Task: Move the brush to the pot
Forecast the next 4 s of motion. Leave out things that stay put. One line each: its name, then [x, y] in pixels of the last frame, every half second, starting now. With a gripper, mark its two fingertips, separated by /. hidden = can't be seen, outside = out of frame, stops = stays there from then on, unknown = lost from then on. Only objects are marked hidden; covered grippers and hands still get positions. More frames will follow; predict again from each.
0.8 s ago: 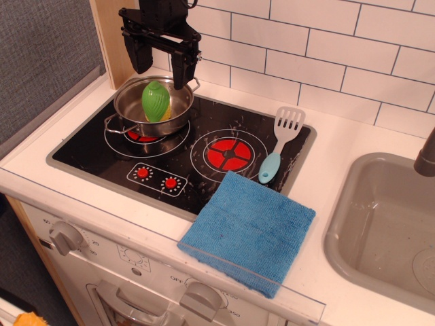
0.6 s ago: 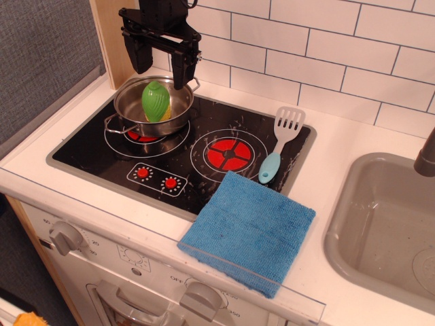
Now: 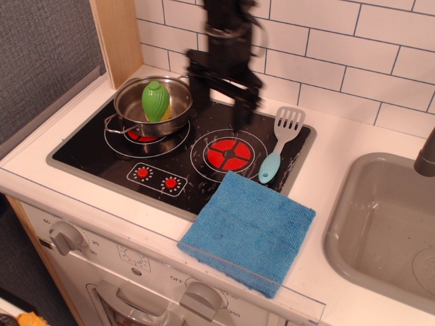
grey spatula with light blue handle: [282, 141] [282, 141] [281, 142] [281, 148] [287, 124] [248, 110] [176, 107] [103, 104] [82, 115]
black robot gripper: [200, 112]/[239, 130] [253, 143]/[291, 163] [265, 153]/[289, 166] [263, 159]/[277, 166] [271, 132]/[284, 139] [232, 116]/[245, 124] [159, 115]/[173, 121] [87, 113]/[101, 119] [64, 126]/[78, 132]

